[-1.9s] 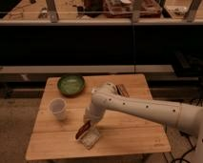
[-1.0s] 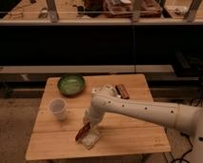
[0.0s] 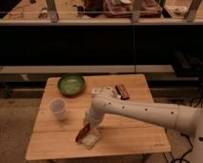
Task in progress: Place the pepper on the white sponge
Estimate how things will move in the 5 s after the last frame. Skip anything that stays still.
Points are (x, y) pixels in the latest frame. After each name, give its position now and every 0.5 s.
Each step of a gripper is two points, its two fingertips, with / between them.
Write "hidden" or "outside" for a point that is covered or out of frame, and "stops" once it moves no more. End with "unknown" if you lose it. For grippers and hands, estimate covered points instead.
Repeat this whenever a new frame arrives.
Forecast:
dark red pepper: (83, 133) (83, 133) (84, 133) (85, 133) (85, 134) (86, 134) (86, 134) stops
robot's right gripper: (87, 127)/(84, 124) (89, 126)/(86, 124) (92, 126)/(89, 123) (91, 127)/(88, 124) (91, 128)/(88, 125) (91, 128)/(88, 125) (91, 128)/(88, 125) (91, 129)/(88, 125) (91, 129)/(88, 126) (91, 129)/(88, 126) (93, 131)/(85, 124)

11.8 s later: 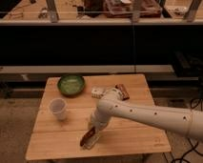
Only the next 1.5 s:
robot's right gripper: (92, 130)/(90, 128) (94, 132)/(88, 127) (97, 135)/(82, 123) (102, 135)/(85, 119)

